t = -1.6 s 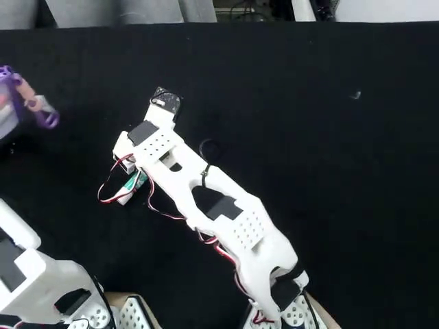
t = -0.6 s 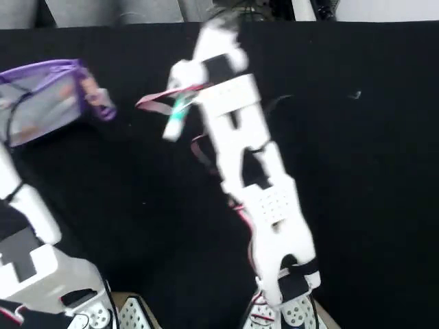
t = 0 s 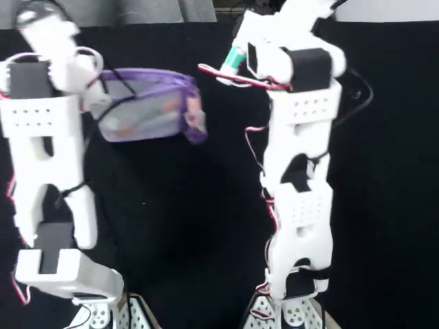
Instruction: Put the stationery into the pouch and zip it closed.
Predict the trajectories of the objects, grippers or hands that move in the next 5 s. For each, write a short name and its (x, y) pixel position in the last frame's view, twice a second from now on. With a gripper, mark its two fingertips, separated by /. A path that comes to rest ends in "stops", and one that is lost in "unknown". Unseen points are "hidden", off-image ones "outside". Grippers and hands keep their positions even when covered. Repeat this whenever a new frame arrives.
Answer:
green and white glue stick: (235, 58) (239, 62) (243, 66) (233, 69) (179, 70) (170, 73) (168, 87) (154, 130) stops
purple mesh zipper pouch: (143, 105) (153, 108) (164, 111) (173, 114) (171, 113) (171, 113) (170, 113) stops
left gripper: (100, 104)/(104, 101) (112, 106)/(116, 103) (124, 108)/(128, 105) (133, 109)/(137, 106) (131, 108)/(135, 106) stops
right gripper: (235, 39)/(249, 43) (237, 38)/(258, 39) (239, 36)/(266, 35) (228, 37)/(259, 32) (171, 45)/(201, 36) (164, 54)/(187, 47) (165, 63)/(197, 51) (191, 75)/(253, 55) (198, 106)/(240, 88) (202, 116)/(230, 102) (203, 113)/(221, 104)

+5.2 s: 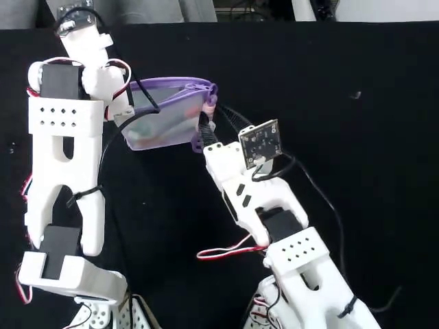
green and white glue stick: (152, 130) (152, 130) (152, 130) (152, 130) (152, 130) (152, 130) (151, 129) (144, 126) (151, 125) (180, 108) (210, 91)
purple mesh zipper pouch: (167, 113) (167, 113) (167, 113) (167, 113) (167, 113) (167, 113) (167, 112) (164, 106) (162, 107) (181, 95) (201, 83)
left gripper: (128, 108)/(132, 105) (128, 108)/(132, 105) (128, 108)/(132, 105) (128, 108)/(132, 105) (128, 108)/(132, 105) (128, 108)/(132, 105) (126, 107)/(132, 97) (110, 100)/(127, 58) (67, 84)/(97, 29) (84, 93)/(111, 52) (101, 101)/(125, 74)
right gripper: (203, 112)/(217, 105) (203, 112)/(222, 103) (206, 116)/(226, 101) (209, 119)/(230, 99) (212, 121)/(231, 97) (210, 120)/(224, 98) (209, 115)/(221, 98) (208, 93)/(220, 84) (210, 71)/(223, 66) (239, 72)/(250, 68) (267, 74)/(277, 69)

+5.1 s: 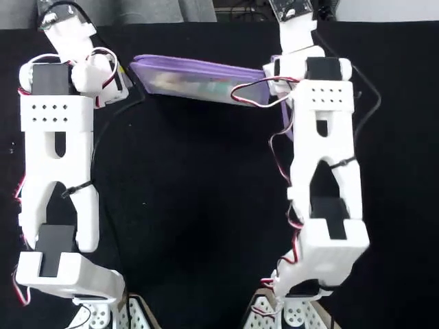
green and white glue stick: (215, 88) (221, 98) (226, 108) (250, 125) (283, 141) (314, 154) (379, 209) stops
purple mesh zipper pouch: (204, 81) (216, 85) (228, 89) (262, 106) (297, 120) (339, 151) (371, 195) stops
left gripper: (105, 103)/(128, 79) (117, 107)/(144, 88) (130, 112)/(159, 97) (138, 116)/(168, 104) (142, 118)/(172, 107) (139, 117)/(169, 106) (126, 116)/(156, 102) (125, 117)/(153, 103) (128, 119)/(157, 105) (132, 121)/(161, 108) (132, 121)/(161, 108)
right gripper: (273, 74)/(282, 69) (274, 69)/(285, 64) (276, 64)/(288, 58) (312, 60)/(326, 57) (335, 53)/(350, 47) (323, 45)/(342, 33) (330, 75)/(352, 64) (403, 153)/(418, 144) outside outside outside

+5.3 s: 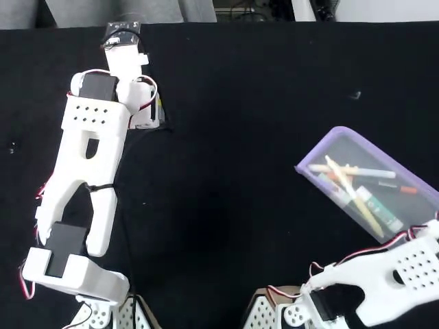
green and white glue stick: (379, 209) (379, 207) (380, 205) (382, 197) (365, 145) (333, 118) hidden hidden hidden (307, 134) (304, 112)
purple mesh zipper pouch: (374, 194) (372, 192) (372, 191) (372, 180) (345, 131) (302, 115) (296, 138) (291, 160) (288, 149) (287, 129) (292, 90)
left gripper: (132, 121)/(161, 108) (132, 121)/(161, 108) (132, 121)/(161, 108) (132, 122)/(162, 110) (126, 120)/(155, 106) (126, 120)/(155, 106) (137, 124)/(167, 113) (147, 129)/(179, 120) (144, 129)/(175, 119) (137, 129)/(166, 117) (138, 133)/(166, 121)
right gripper: outside outside outside outside (412, 106)/(420, 102) (346, 75)/(356, 71) (321, 119)/(330, 113) (295, 163)/(304, 155) (301, 127)/(311, 120) (315, 72)/(327, 66) (322, 15)/(336, 10)

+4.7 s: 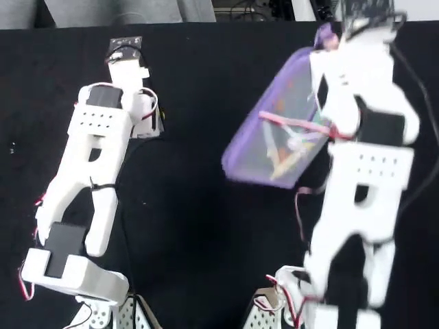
green and white glue stick: (307, 134) (296, 100) (279, 76) (270, 63) hidden (200, 74) (236, 71) (265, 69) hidden (331, 107) (331, 107)
purple mesh zipper pouch: (286, 120) (290, 82) (287, 64) (270, 59) (234, 67) (199, 71) (252, 73) (300, 79) (326, 97) (328, 116) (325, 122)
left gripper: (134, 129)/(163, 116) (138, 133)/(166, 121) (138, 133)/(166, 121) (138, 133)/(166, 121) (138, 134)/(166, 122) (139, 137)/(167, 125) (145, 140)/(172, 128) (149, 143)/(175, 130) stops
right gripper: (321, 46)/(334, 41) (317, 12)/(330, 8) (306, 6)/(319, 3) (275, 13)/(287, 9) (223, 31)/(235, 24) (190, 35)/(202, 26) (277, 46)/(287, 41) (355, 64)/(365, 62) (396, 100)/(406, 98) (393, 104)/(404, 100) (376, 110)/(397, 102)

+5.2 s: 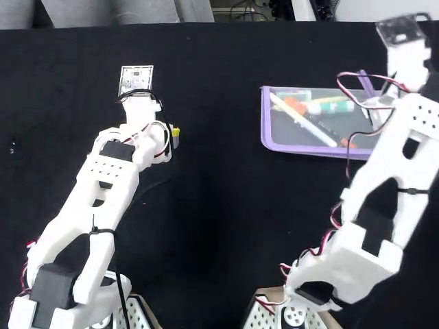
green and white glue stick: (331, 107) (331, 107) (331, 107) (328, 106) (312, 99) (291, 95) (270, 91) hidden hidden hidden hidden
purple mesh zipper pouch: (325, 122) (325, 122) (325, 122) (322, 121) (304, 114) (279, 111) (254, 108) (236, 109) (233, 110) (225, 114) (225, 114)
left gripper: (151, 143)/(178, 130) (151, 145)/(178, 132) (151, 145)/(178, 133) (151, 145)/(178, 133) (151, 145)/(178, 133) (151, 145)/(178, 135) (151, 144)/(178, 137) (167, 143)/(198, 156) (185, 149)/(220, 174) (200, 142)/(226, 170) (212, 134)/(236, 162)
right gripper: (371, 115)/(398, 106) (376, 131)/(399, 115) (381, 133)/(398, 117) (379, 120)/(389, 113) (356, 105)/(366, 98) (317, 97)/(326, 90) (278, 89)/(287, 82) (236, 93)/(244, 85) (229, 95)/(238, 87) (210, 101)/(219, 93) (210, 101)/(219, 93)

